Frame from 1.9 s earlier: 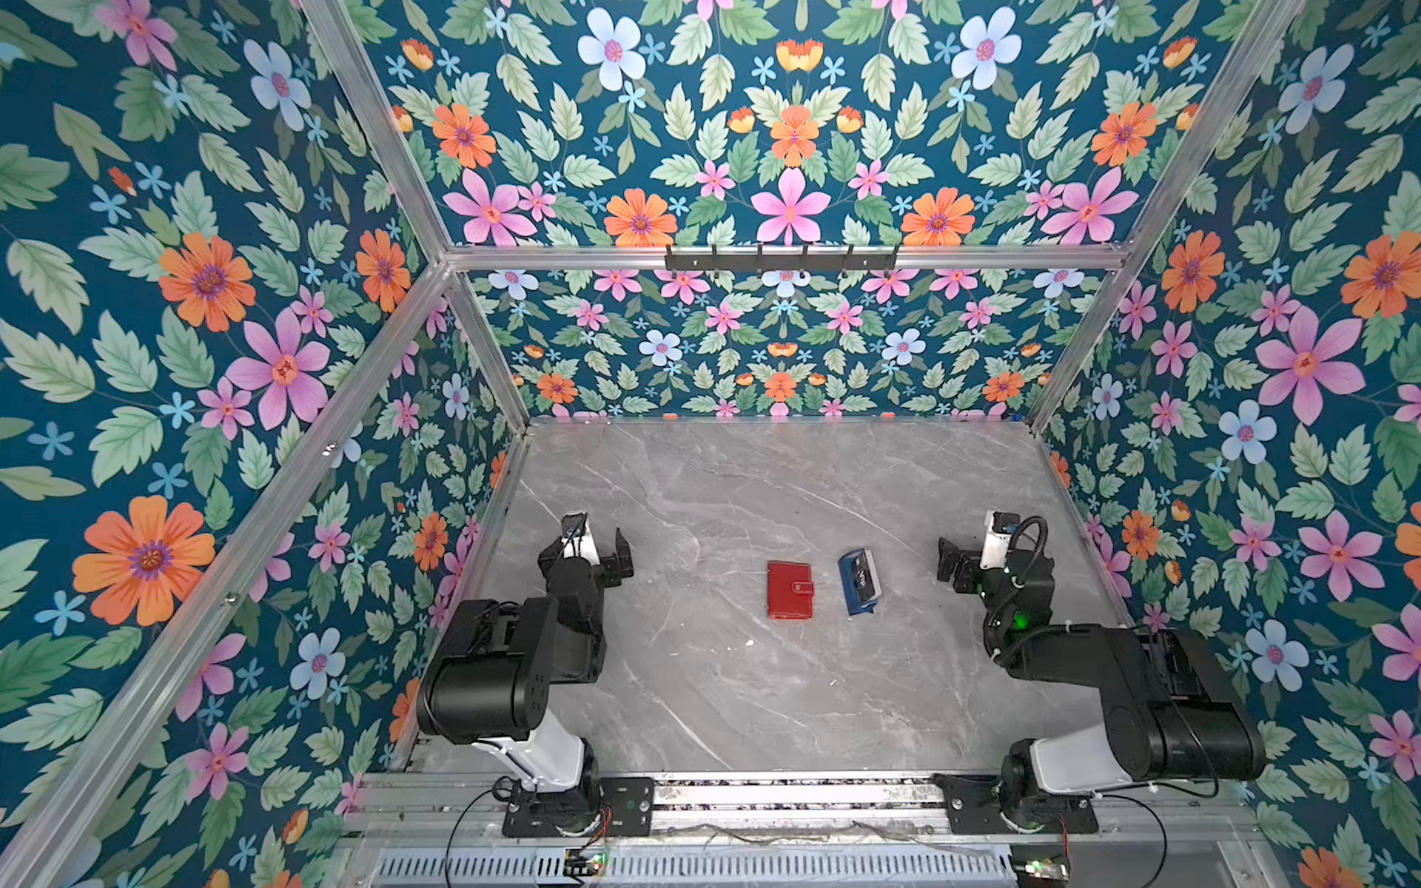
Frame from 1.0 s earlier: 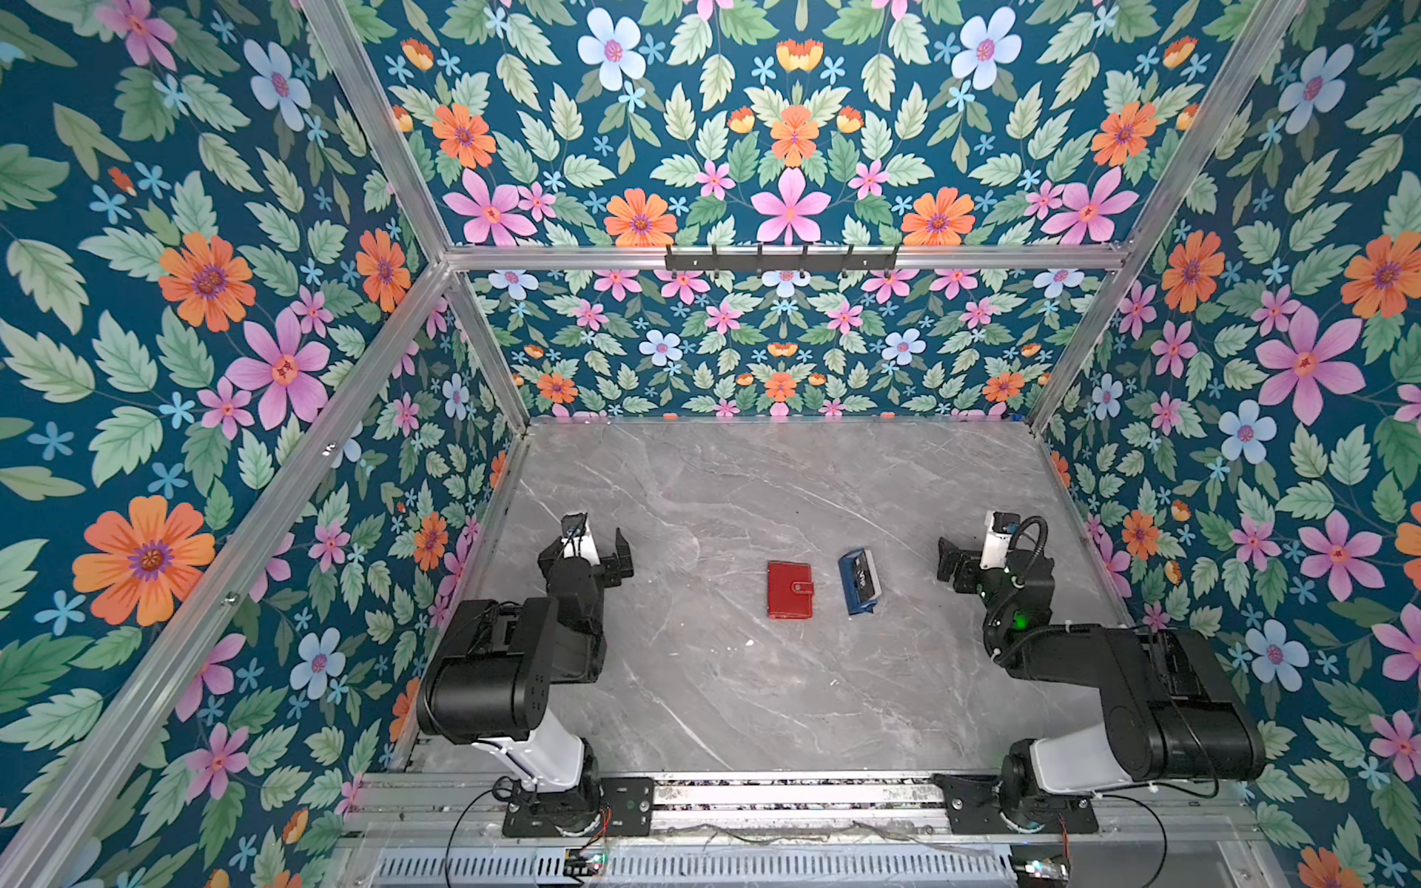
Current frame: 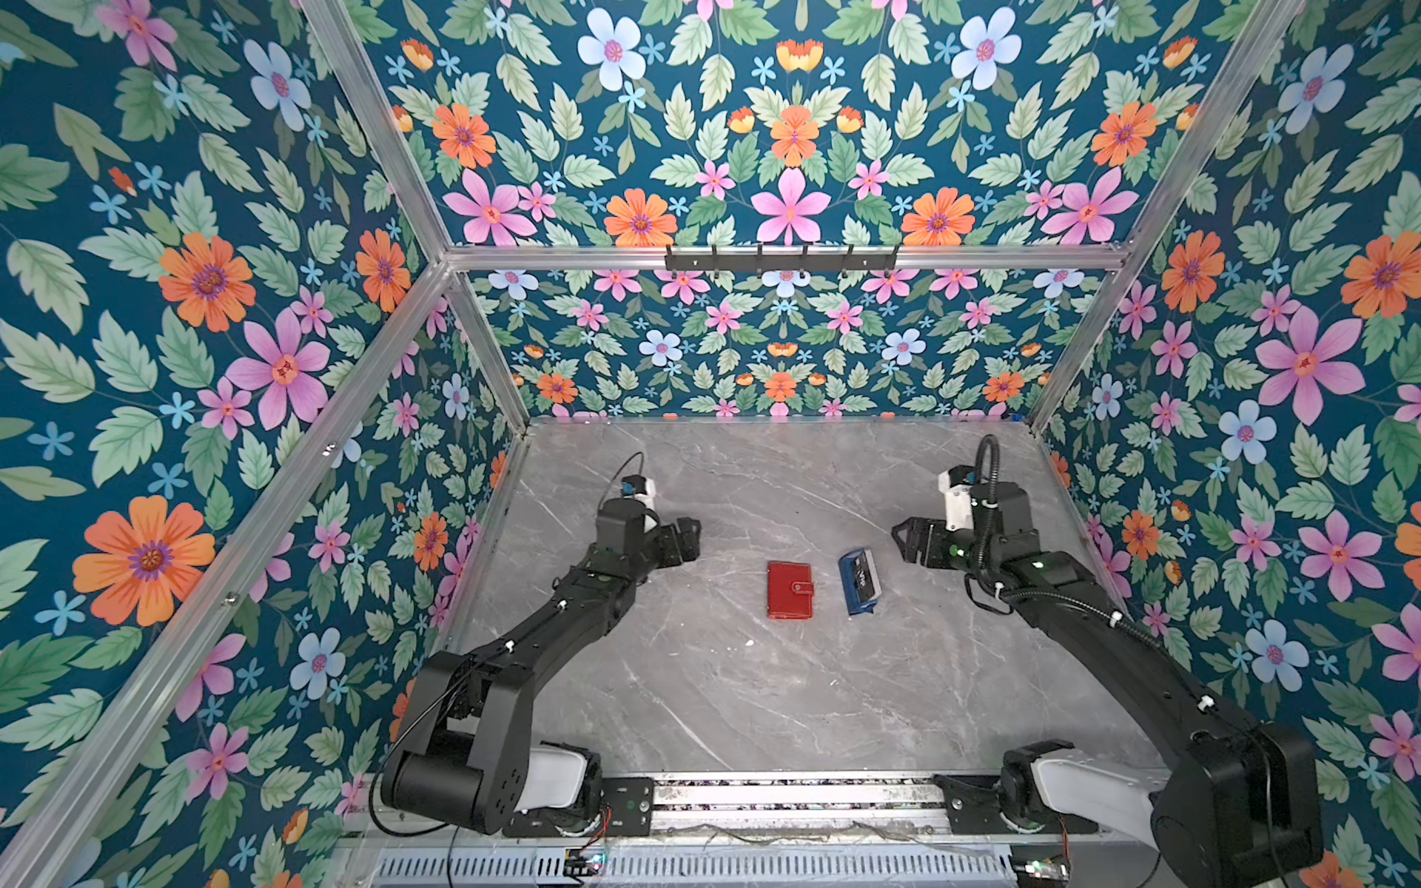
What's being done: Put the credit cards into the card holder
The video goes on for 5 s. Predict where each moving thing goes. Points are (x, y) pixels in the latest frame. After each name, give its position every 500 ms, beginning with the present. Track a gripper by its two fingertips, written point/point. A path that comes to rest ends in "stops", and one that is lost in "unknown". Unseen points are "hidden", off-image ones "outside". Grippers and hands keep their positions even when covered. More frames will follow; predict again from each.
robot's left gripper: (655, 531)/(696, 524) (731, 576)/(755, 572) (753, 586)/(772, 581) (761, 591)/(776, 587) (775, 588)/(776, 588) (773, 584)/(773, 584) (771, 588)/(771, 588) (768, 589)/(768, 589) (758, 587)/(773, 583) (765, 582)/(788, 578) (772, 581)/(793, 578)
robot's right gripper: (893, 531)/(934, 534) (820, 582)/(833, 579) (808, 585)/(815, 584) (810, 589)/(816, 588) (815, 587)/(822, 586) (787, 583)/(803, 581) (791, 584)/(802, 583) (801, 581)/(801, 581) (809, 576)/(809, 576) (801, 563)/(801, 563) (796, 565)/(796, 565)

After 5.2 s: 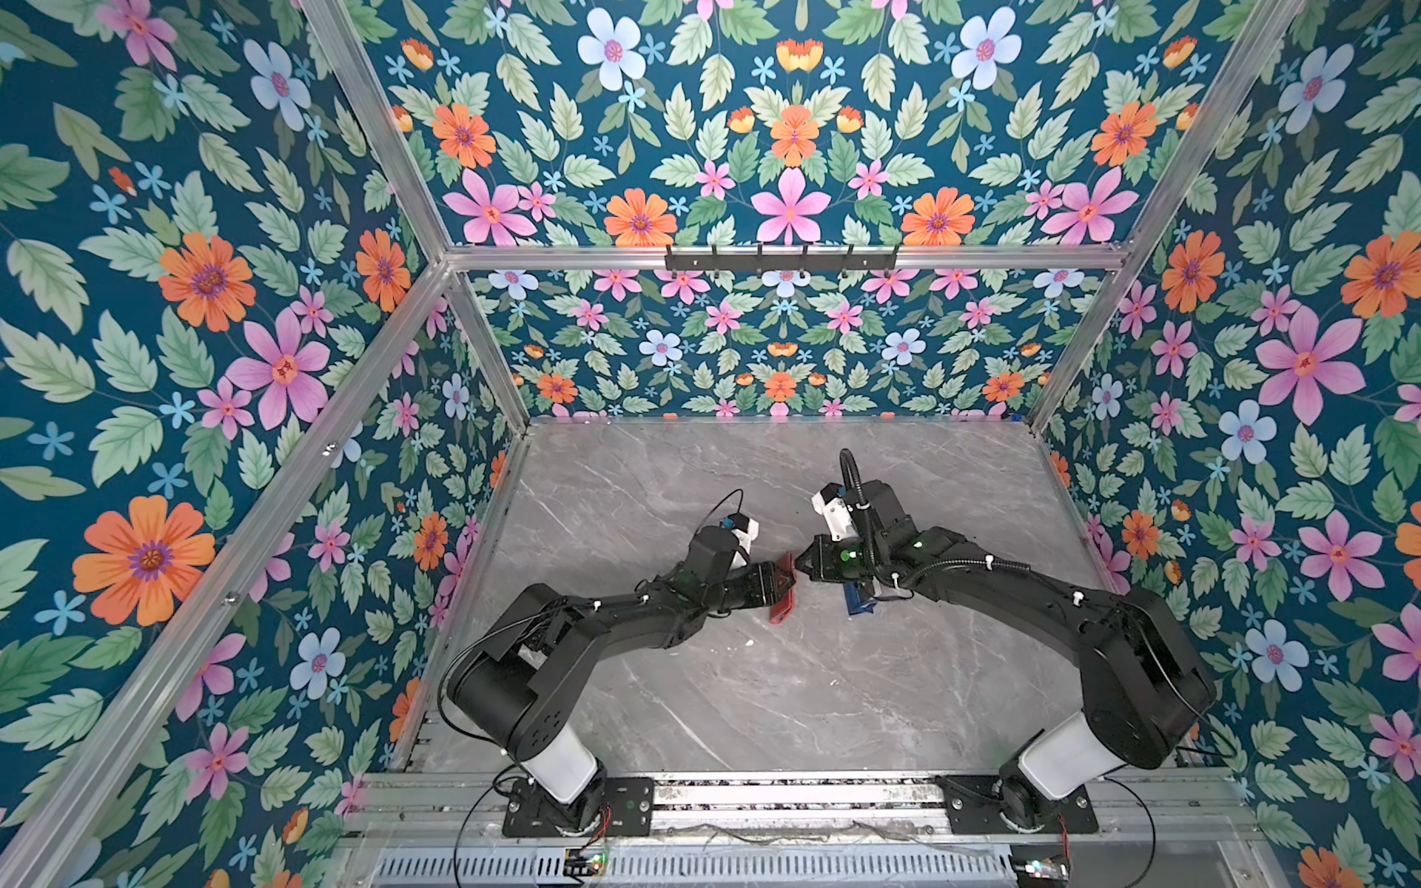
robot's left gripper: (773, 582)/(793, 579) (773, 582)/(786, 580) (776, 579)/(794, 577) (777, 583)/(793, 581) (766, 583)/(782, 581) (738, 588)/(757, 586) (702, 603)/(724, 600) (709, 570)/(734, 571) (729, 575)/(743, 578) (707, 594)/(727, 595) (712, 573)/(736, 575)

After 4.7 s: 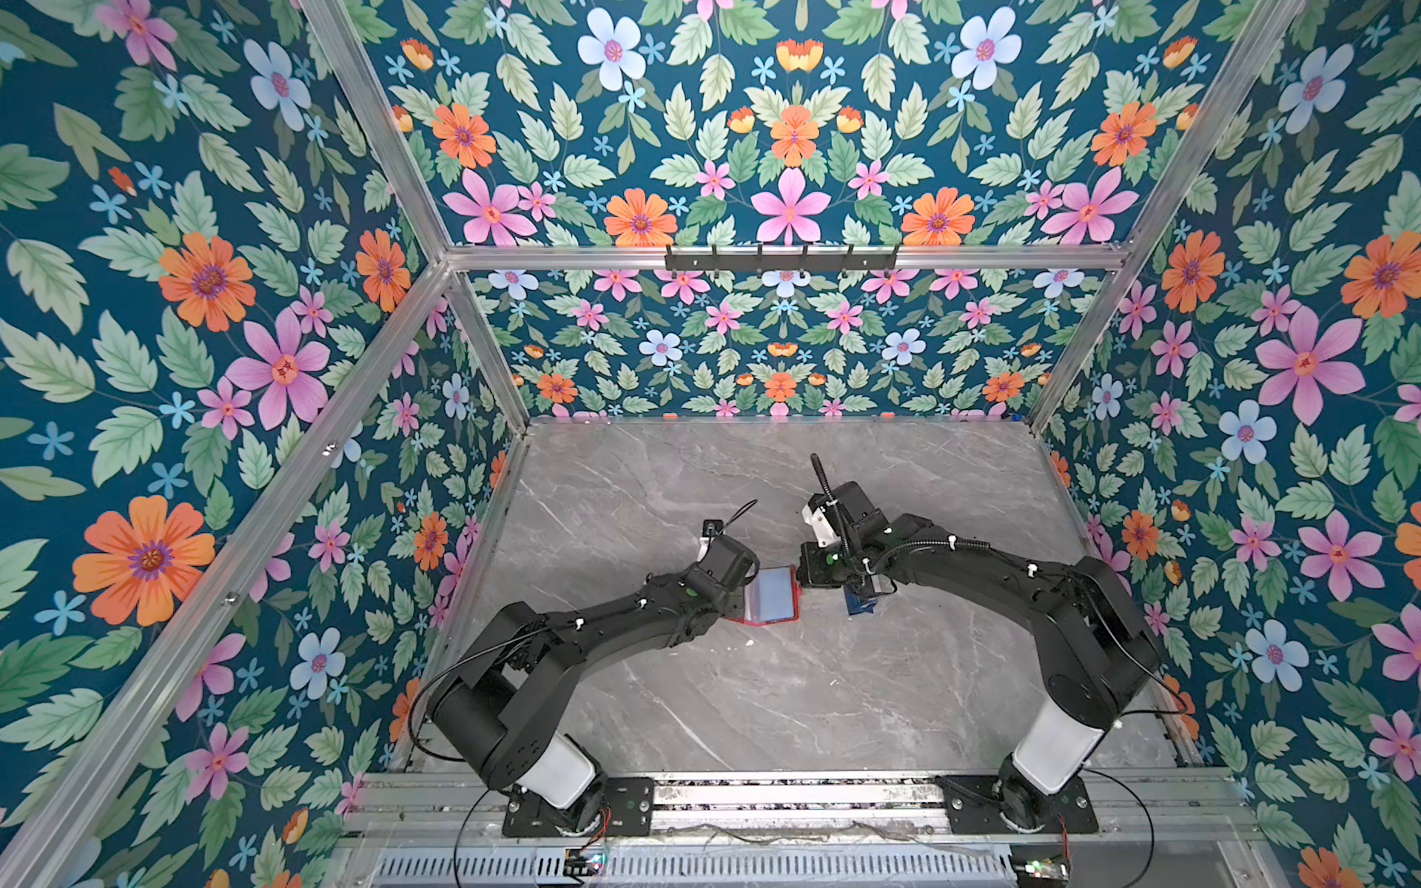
robot's left gripper: (708, 586)/(731, 587) (724, 567)/(747, 570) (732, 587)/(751, 586) (747, 594)/(762, 593) (757, 595)/(767, 594) (767, 595)/(767, 595) (764, 591)/(764, 591) (762, 591)/(762, 591) (761, 591)/(761, 591) (749, 588)/(764, 586) (720, 573)/(742, 572)
robot's right gripper: (798, 576)/(798, 576) (795, 574)/(795, 574) (794, 583)/(794, 583) (791, 591)/(791, 591) (789, 592)/(789, 592) (789, 592)/(789, 592) (795, 584)/(809, 584) (794, 583)/(804, 582) (785, 599)/(786, 599) (767, 594)/(778, 594) (746, 591)/(759, 592)

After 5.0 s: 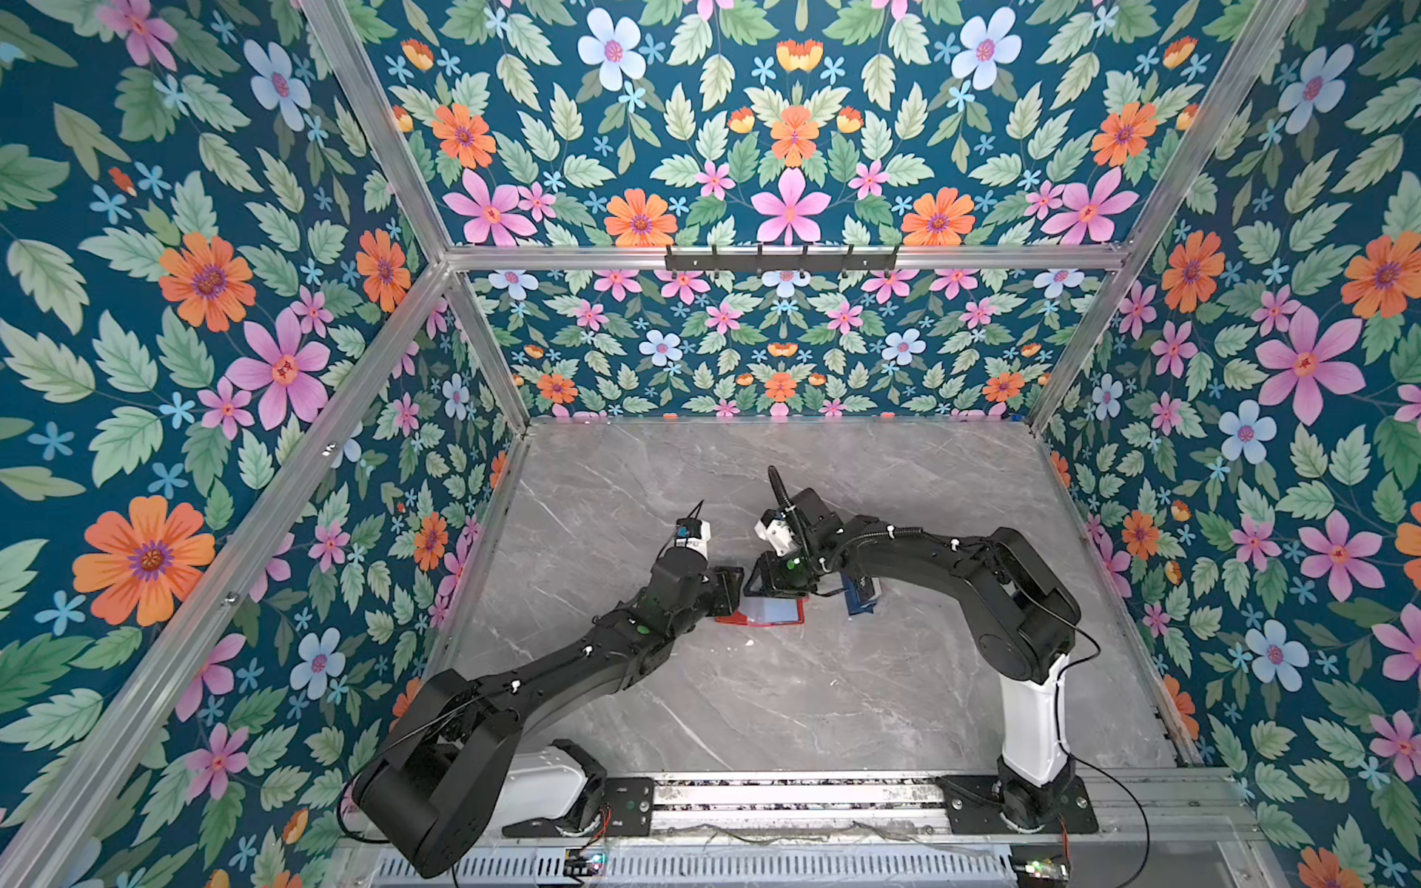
robot's left gripper: (720, 573)/(742, 572) (738, 589)/(747, 588) (728, 598)/(737, 597) (748, 564)/(767, 563) (805, 558)/(830, 560) (827, 574)/(851, 574) (834, 577)/(852, 577) stops
robot's right gripper: (746, 591)/(759, 592) (751, 597)/(753, 597) (755, 596)/(758, 597) (768, 573)/(781, 573) (844, 559)/(863, 559) (863, 571)/(888, 572) stops

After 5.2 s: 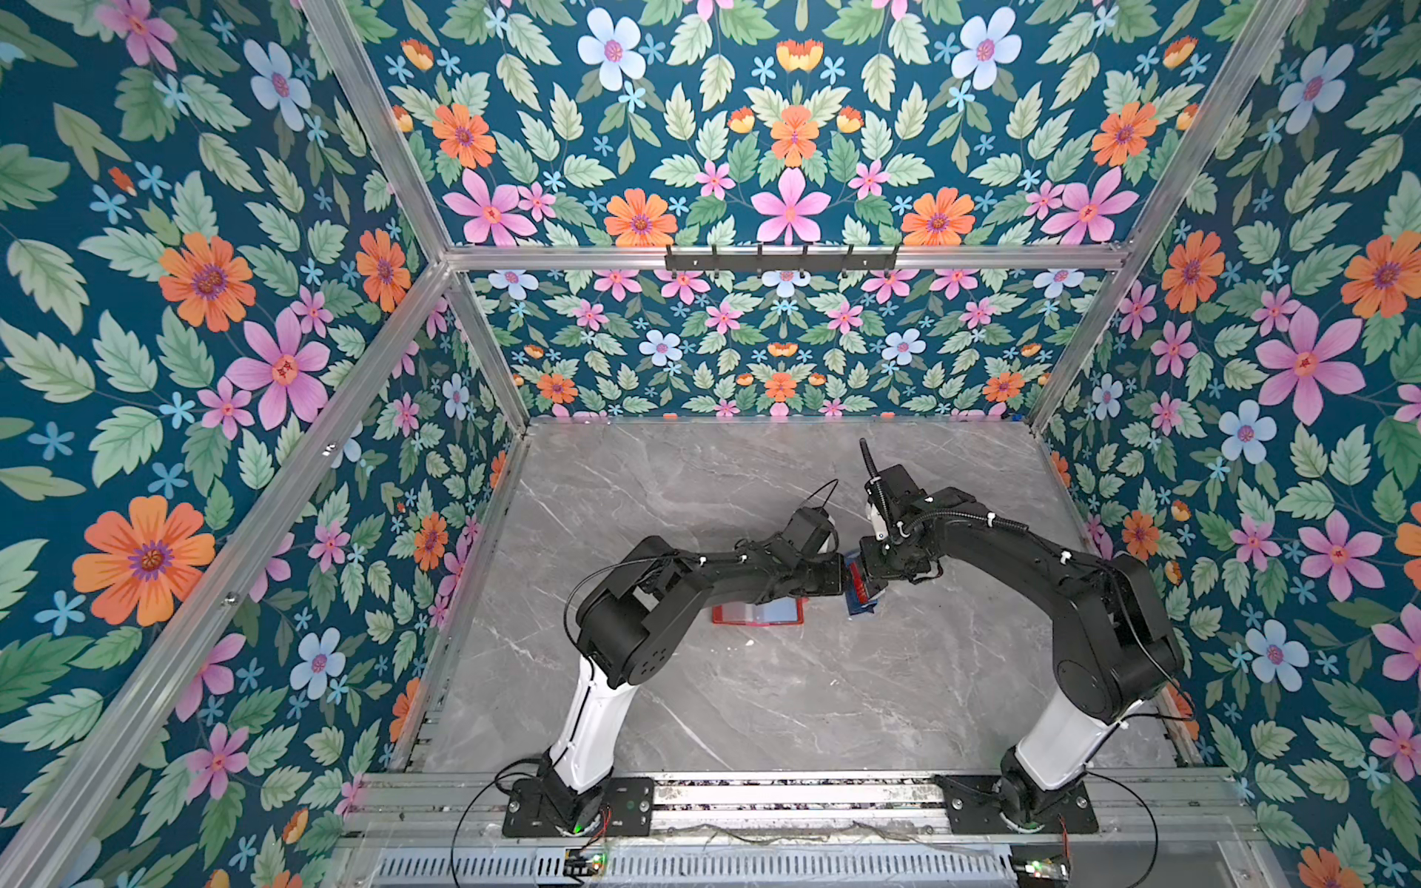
black credit card: (866, 573) (866, 571) (864, 571) (872, 565) (846, 565) (803, 575) (779, 583) (772, 586) stops
robot's left gripper: (837, 579)/(848, 579) (837, 580)/(848, 579) (837, 579)/(848, 579) (836, 570)/(855, 569) (774, 562)/(795, 562) (707, 580)/(719, 578) (719, 591)/(719, 591) (716, 607)/(716, 607) stops
robot's right gripper: (870, 573)/(882, 572) (873, 572)/(881, 571) (872, 569)/(872, 569) (881, 563)/(881, 563) (851, 564)/(851, 564) (806, 573)/(806, 573) (784, 582)/(784, 582) (776, 583)/(776, 583) stops

